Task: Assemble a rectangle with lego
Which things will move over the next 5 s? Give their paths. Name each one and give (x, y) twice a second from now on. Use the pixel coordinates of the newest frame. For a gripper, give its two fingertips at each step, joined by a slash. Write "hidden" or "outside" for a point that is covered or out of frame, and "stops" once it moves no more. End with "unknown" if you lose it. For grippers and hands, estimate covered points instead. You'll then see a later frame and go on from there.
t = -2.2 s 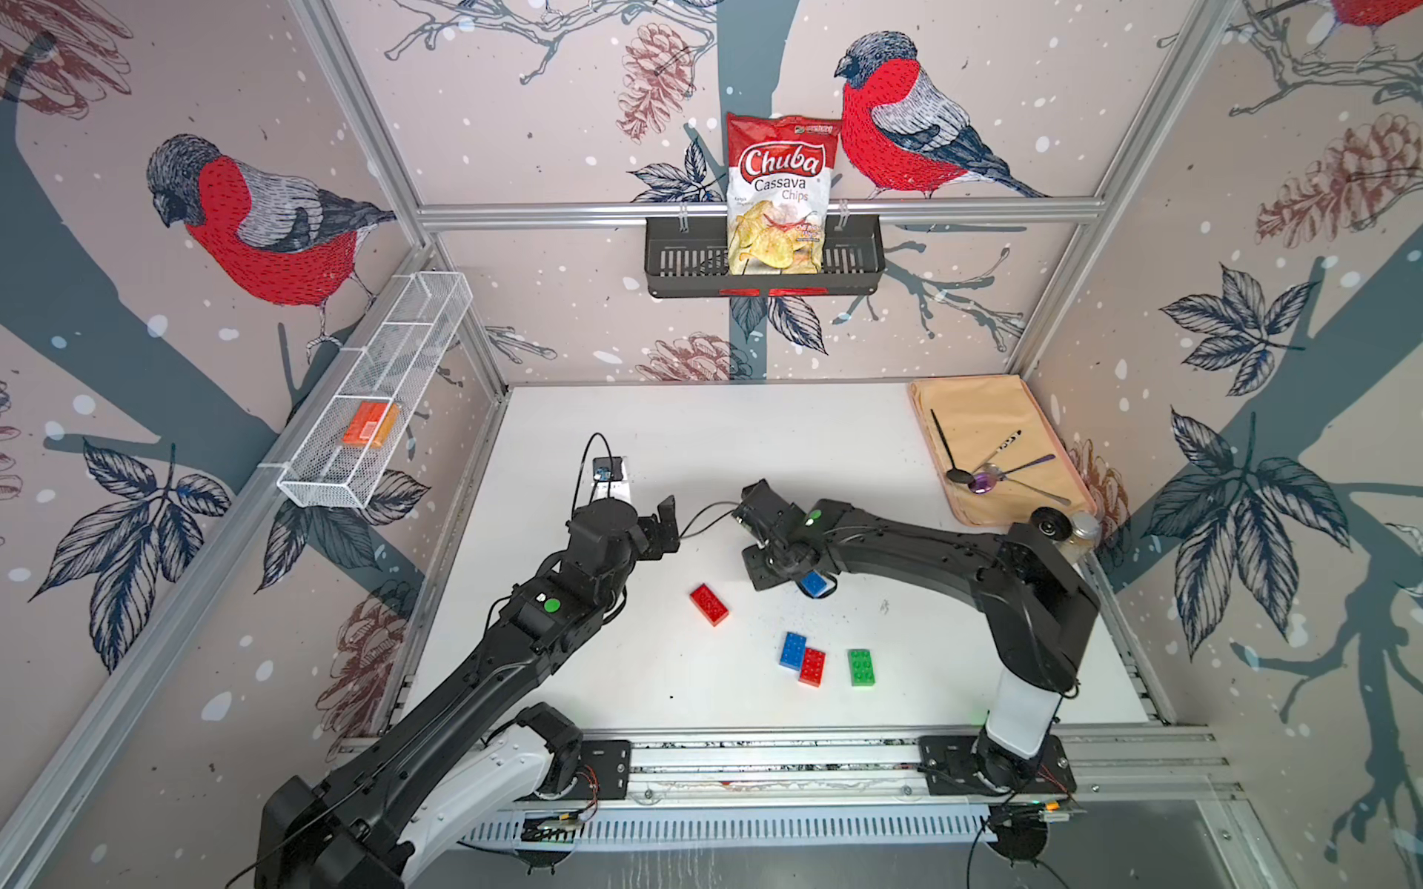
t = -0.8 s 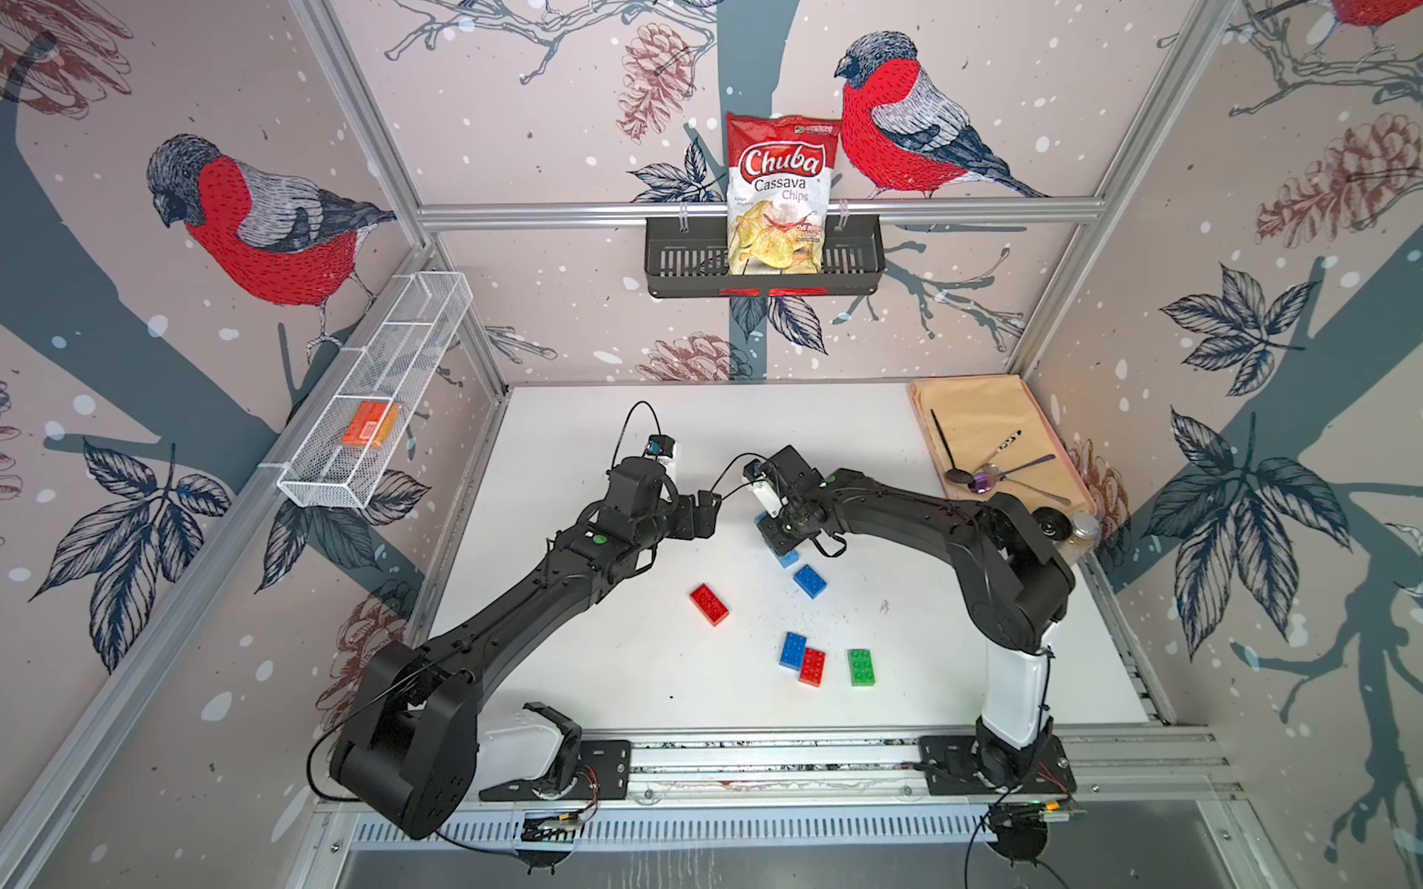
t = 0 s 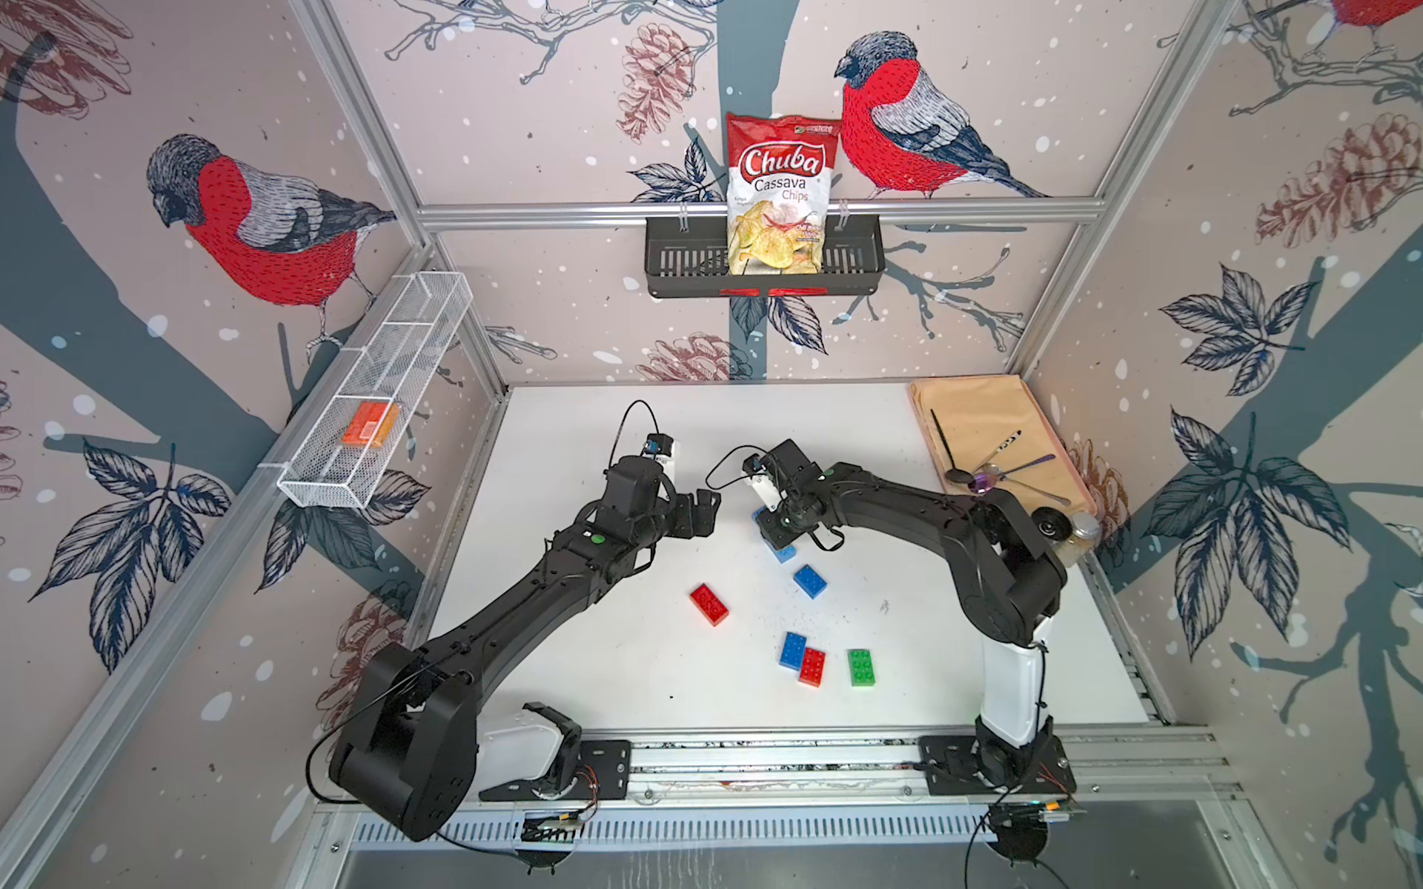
robot's right gripper: (766, 541)/(779, 532) (766, 541)/(779, 532) (765, 543)/(778, 534) (765, 540)/(778, 531) (770, 553)/(785, 543) (769, 558)/(790, 544) (769, 525)/(790, 513) (750, 521)/(767, 513) (745, 525)/(759, 517) (752, 513)/(765, 506) (771, 522)/(783, 515)

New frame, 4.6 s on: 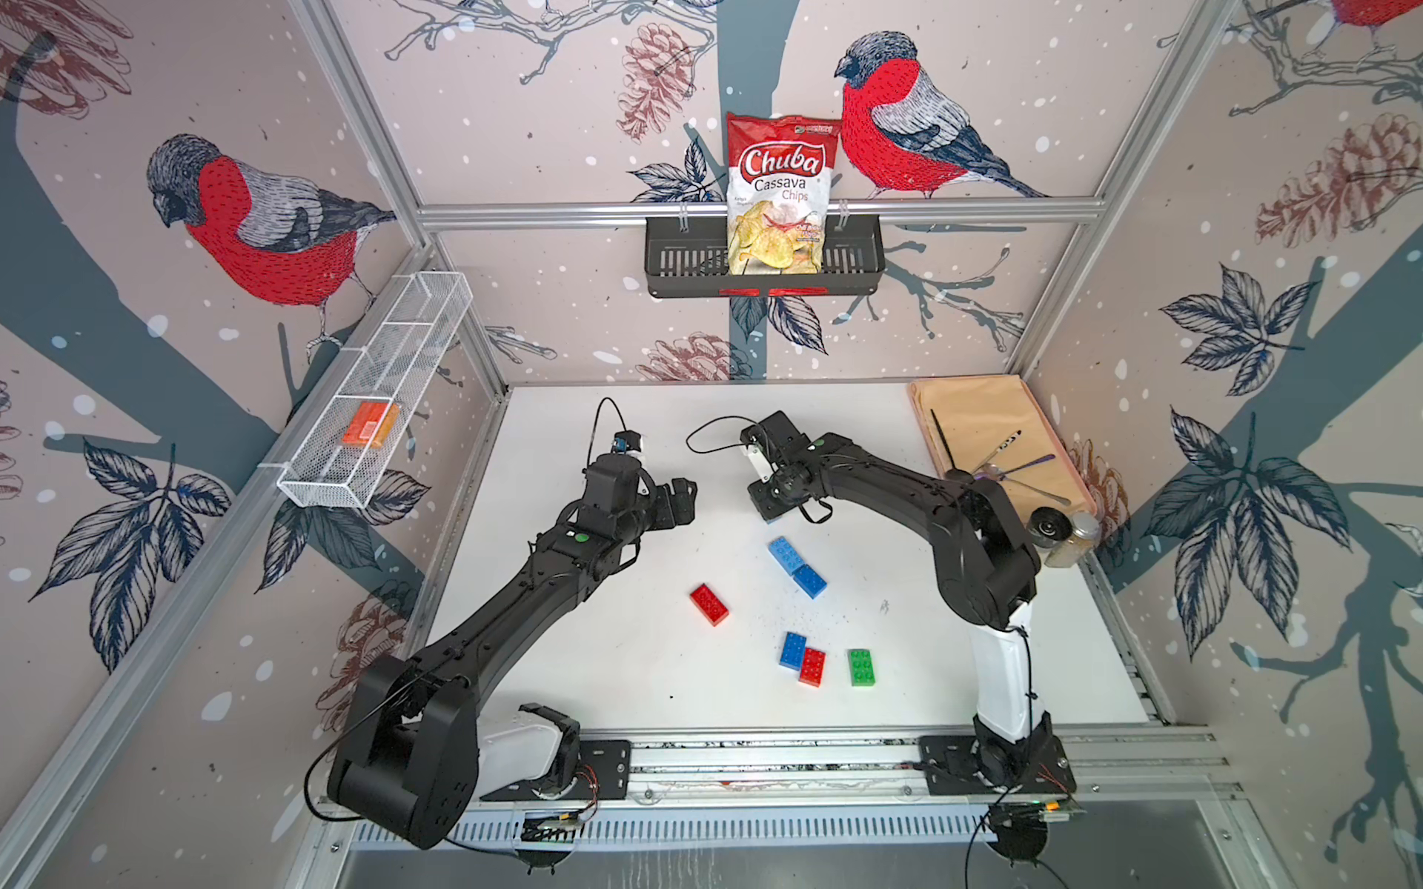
robot's left gripper: (647, 493)/(695, 487) (659, 497)/(703, 494) (668, 500)/(711, 498) stops
robot's right gripper: (757, 508)/(769, 501) (770, 530)/(783, 522) (767, 545)/(780, 536) (769, 539)/(781, 531) (772, 539)/(784, 531) (768, 537)/(781, 529) (767, 541)/(788, 528) (779, 543)/(803, 527) (792, 588)/(814, 574) (799, 588)/(815, 578) (798, 559)/(812, 550)

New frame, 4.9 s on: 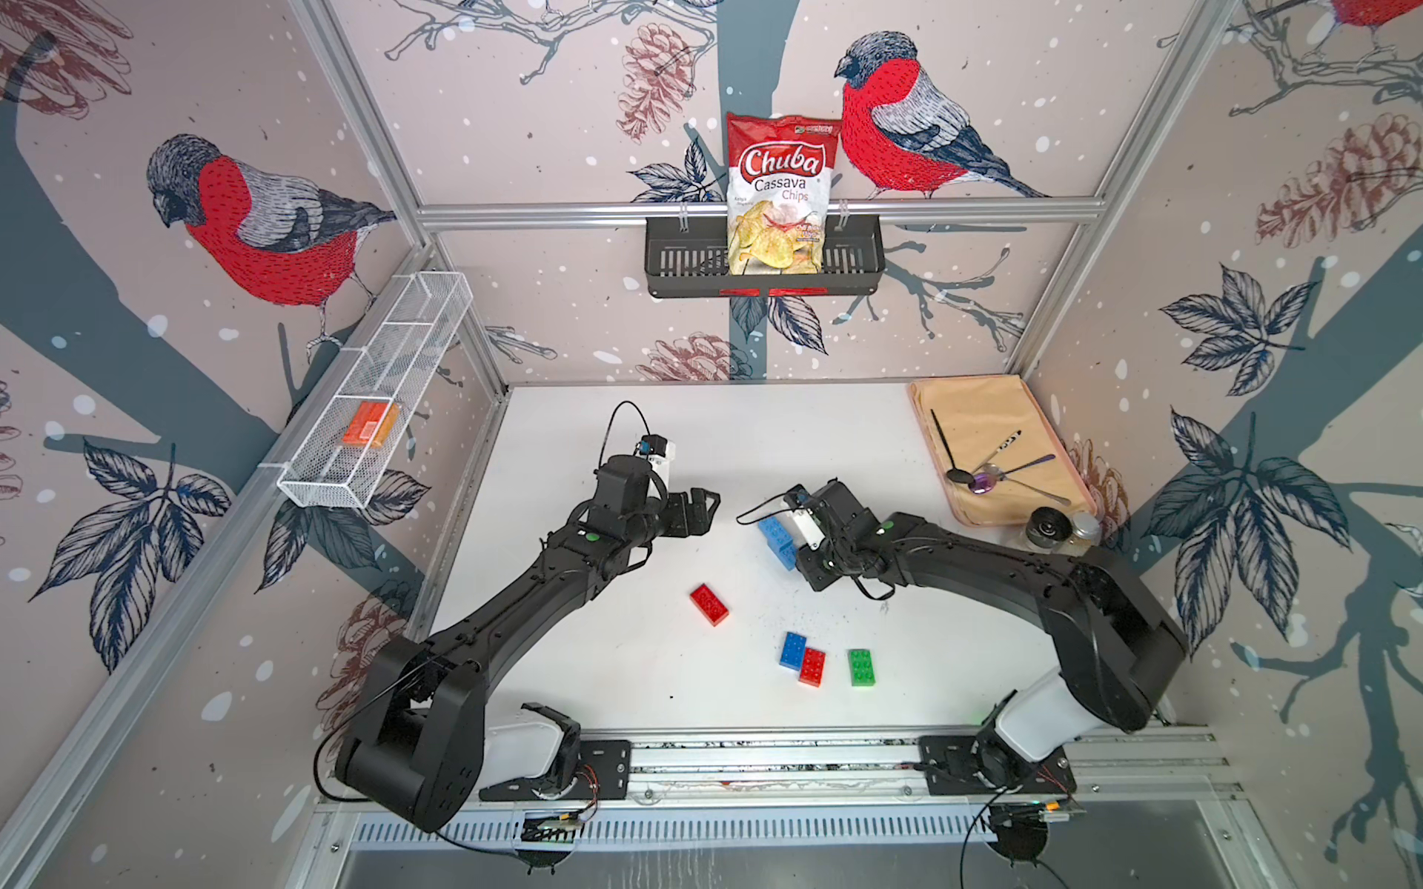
robot's right gripper: (798, 566)/(812, 557) (793, 561)/(806, 552) (781, 557)/(793, 548) (777, 556)/(790, 547) (775, 555)/(787, 546) (772, 552)/(792, 538) (764, 537)/(781, 525) (765, 540)/(779, 529) stops

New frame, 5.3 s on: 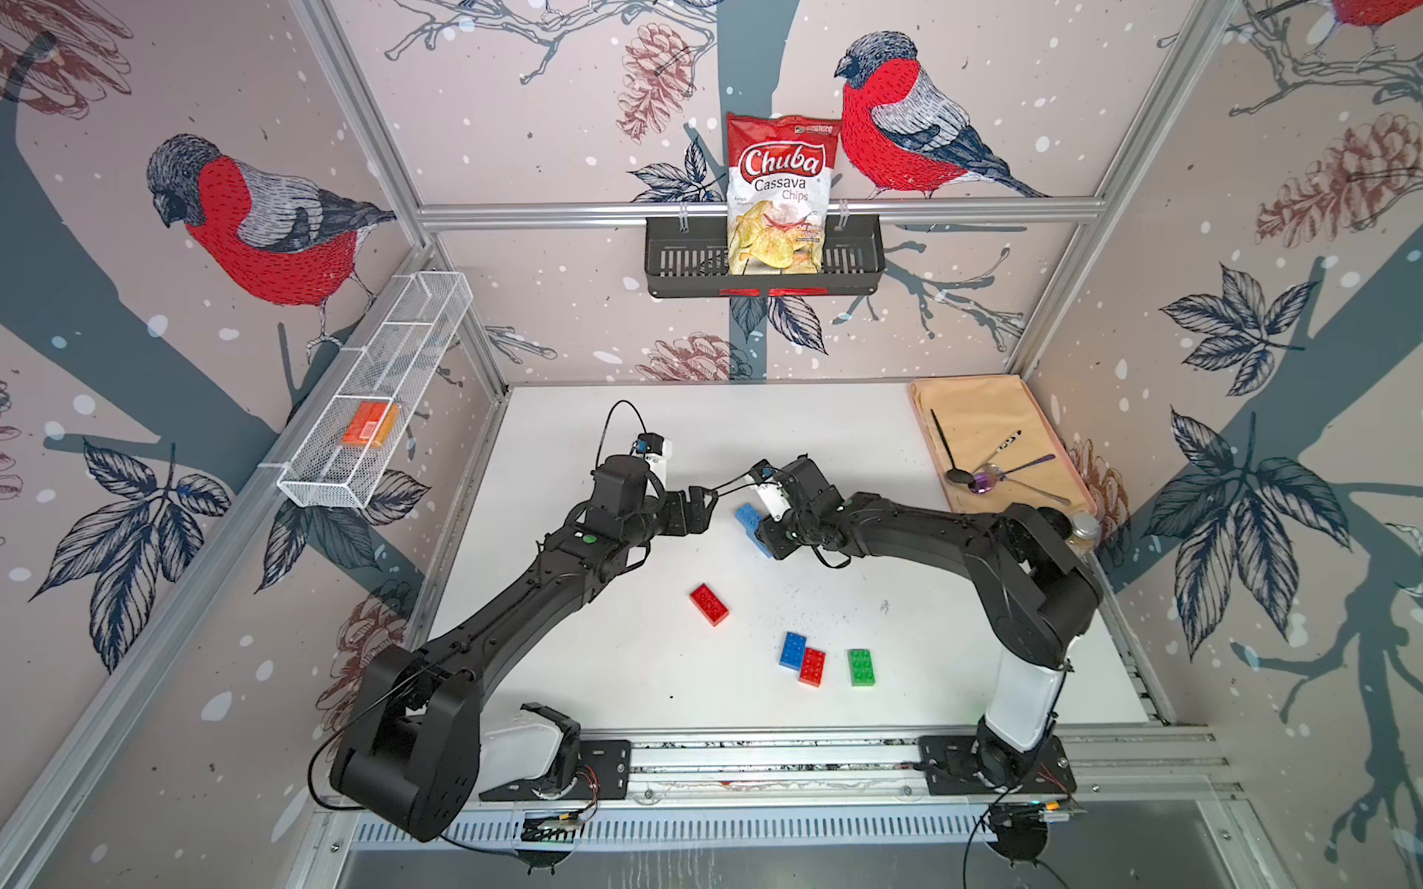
light blue lego brick: (749, 518) (784, 496) (826, 477) (839, 470) (838, 469) (838, 469) (838, 469) (838, 469) (838, 469) (838, 469) hidden
light blue lego brick: (763, 533) (791, 511) (828, 491) (840, 485) (840, 485) (840, 485) (840, 485) (840, 485) (840, 485) hidden hidden
blue lego brick: (772, 545) (797, 524) (831, 504) (843, 498) (843, 498) (843, 498) (843, 498) (843, 498) (843, 498) hidden hidden
long red lego brick: (709, 602) (709, 602) (709, 602) (709, 602) (709, 602) (712, 599) (723, 582) (736, 525) (749, 474) stops
robot's left gripper: (672, 495)/(716, 496) (659, 482)/(709, 482) (637, 480)/(693, 476) (658, 547)/(707, 527) (662, 625)/(706, 591) (693, 617)/(728, 589) (714, 592)/(729, 584) (754, 516)/(769, 512) (753, 471)/(759, 468) (760, 476)/(765, 473) (766, 478)/(771, 475)
robot's right gripper: (759, 536)/(771, 528) (801, 500)/(816, 497) (823, 468)/(855, 467) (817, 478)/(847, 480) (840, 531)/(872, 532) (853, 520)/(885, 522) (860, 518)/(890, 521) (845, 493)/(860, 498) (815, 499)/(817, 506) (779, 487)/(775, 494) (770, 494)/(766, 499)

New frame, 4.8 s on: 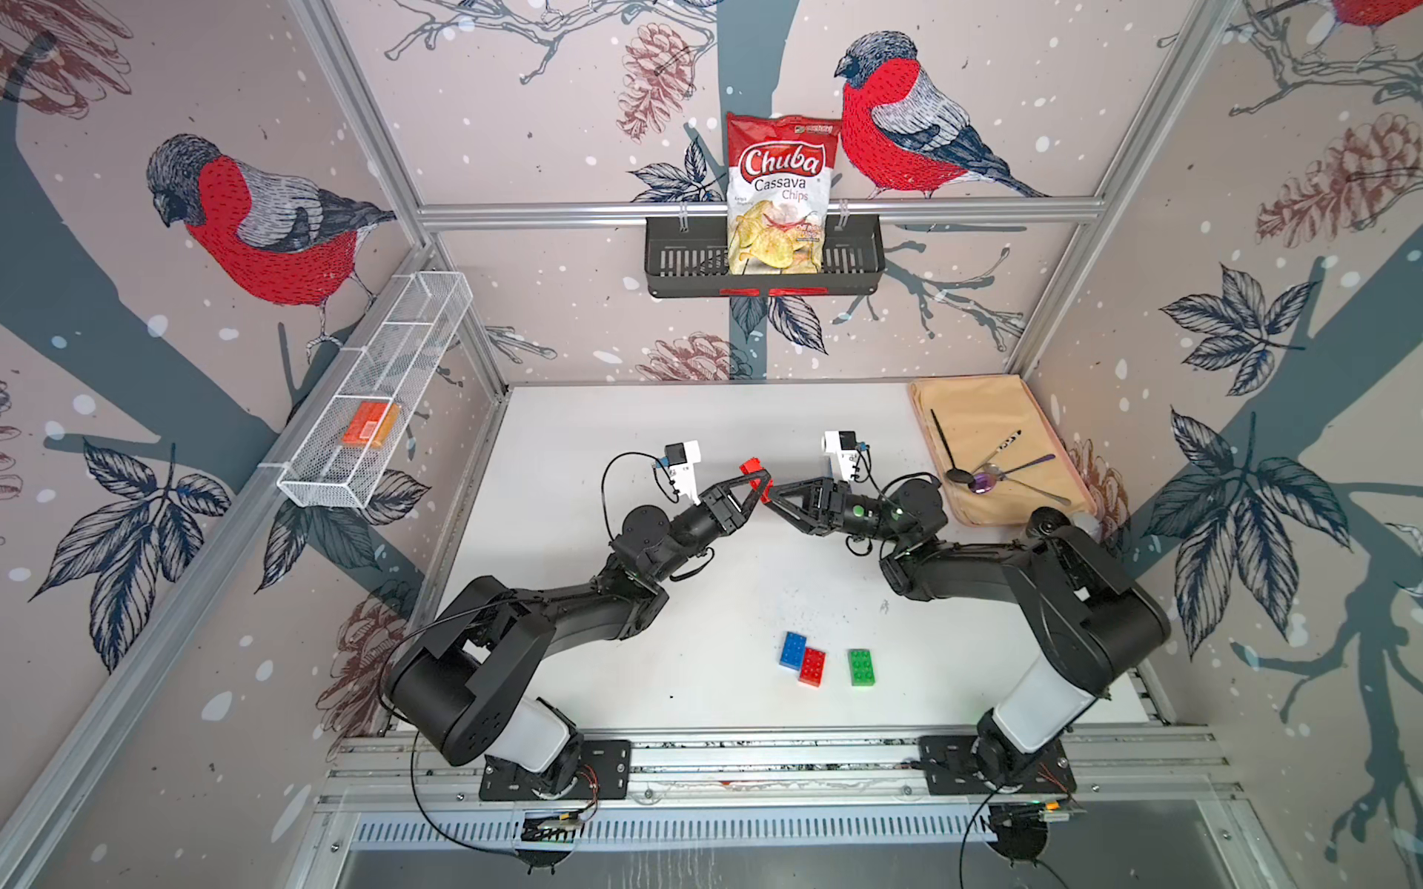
long red lego brick: (758, 478) (758, 476) (756, 476) (760, 476) (751, 545) stops
robot's left gripper: (762, 478)/(767, 475) (766, 477)/(771, 475) (765, 478)/(769, 474) (710, 468)/(733, 457) (613, 515)/(663, 485) (602, 540)/(653, 511) (643, 529)/(692, 513) (767, 619)/(817, 634) (781, 633)/(813, 679) (782, 607)/(779, 660) (802, 623)/(794, 668)
robot's right gripper: (769, 492)/(764, 499) (769, 492)/(765, 497) (765, 491)/(765, 494) (762, 490)/(768, 492) (749, 558)/(766, 552) (744, 560)/(767, 558) (775, 526)/(810, 530) (898, 529)/(928, 544) (886, 535)/(915, 547) stops

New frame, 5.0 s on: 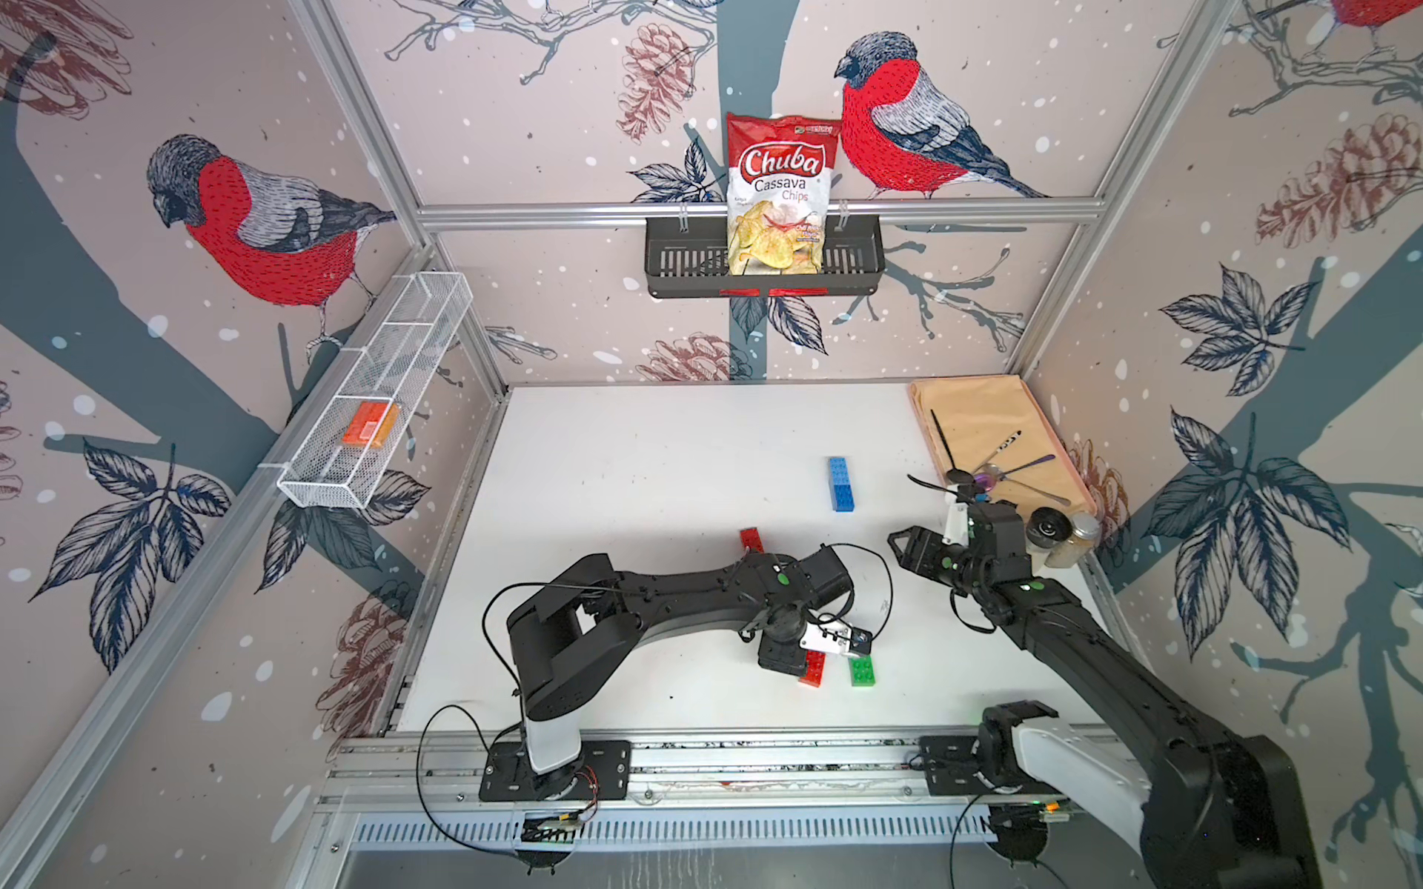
robot's left gripper: (802, 623)/(794, 668) (794, 631)/(788, 663) (795, 614)/(796, 644) (795, 585)/(819, 600) (804, 583)/(835, 581) (801, 538)/(840, 540) (659, 491)/(706, 493) (657, 513)/(704, 518) (656, 511)/(703, 516) (657, 511)/(703, 516) (641, 512)/(690, 512)
robot's right gripper: (890, 538)/(918, 549) (892, 539)/(920, 550) (894, 540)/(921, 551) (910, 534)/(938, 549) (922, 528)/(951, 546) (902, 516)/(935, 530) (828, 550)/(869, 553) (805, 575)/(846, 575) (798, 575)/(834, 574) (804, 575)/(829, 575) (759, 523)/(784, 521)

